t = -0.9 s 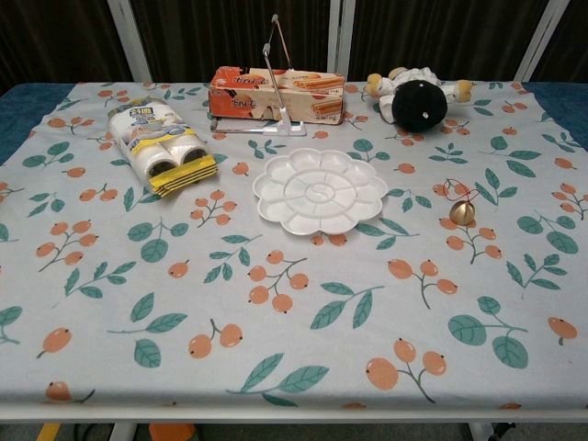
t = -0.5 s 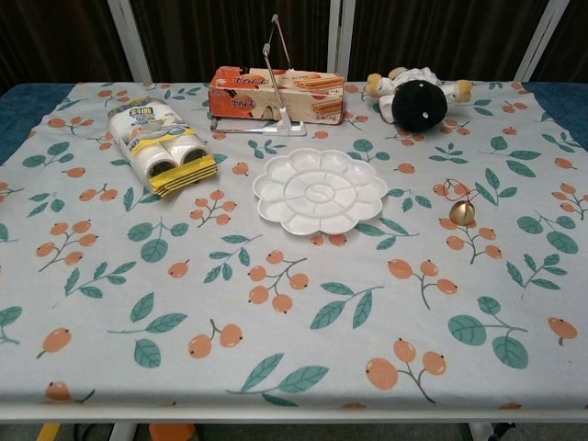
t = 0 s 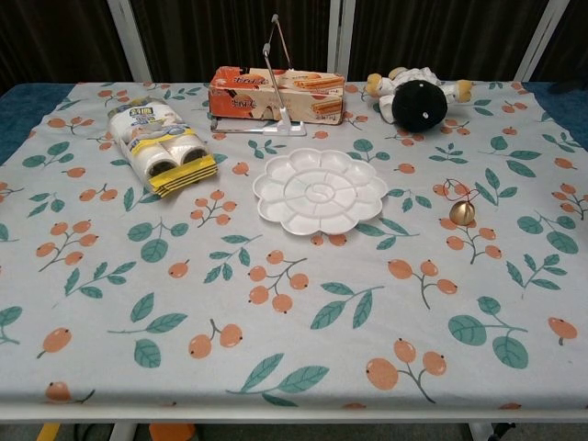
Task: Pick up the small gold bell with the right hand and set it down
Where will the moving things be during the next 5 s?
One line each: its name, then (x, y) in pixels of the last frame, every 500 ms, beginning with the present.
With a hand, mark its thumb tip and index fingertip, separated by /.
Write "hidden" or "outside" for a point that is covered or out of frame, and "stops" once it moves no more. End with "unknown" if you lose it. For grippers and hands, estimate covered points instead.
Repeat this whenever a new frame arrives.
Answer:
right robot hand: (586, 179)/(549, 90) (513, 222)/(445, 146) (493, 219)/(447, 171) (480, 216)/(453, 190) (476, 214)/(459, 196) (472, 212)/(460, 198) (469, 209)/(462, 199) (467, 207)/(463, 199) stops

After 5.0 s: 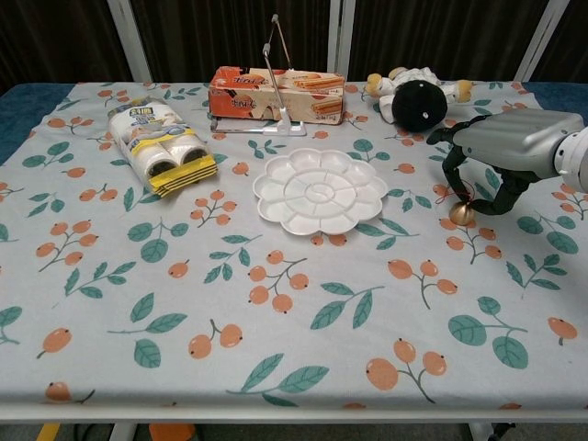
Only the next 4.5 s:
small gold bell with red string: (462, 212) (467, 198) (503, 104) (528, 92) (545, 136) (532, 188) (521, 211) (518, 215) (513, 216) (513, 216)
right robot hand: (469, 205)/(467, 199) (477, 188)/(474, 185) (516, 92)/(513, 85) (546, 79)/(541, 72) (561, 124)/(556, 118) (543, 176)/(537, 172) (532, 199)/(527, 196) (531, 204)/(516, 192) (538, 206)/(477, 153) outside

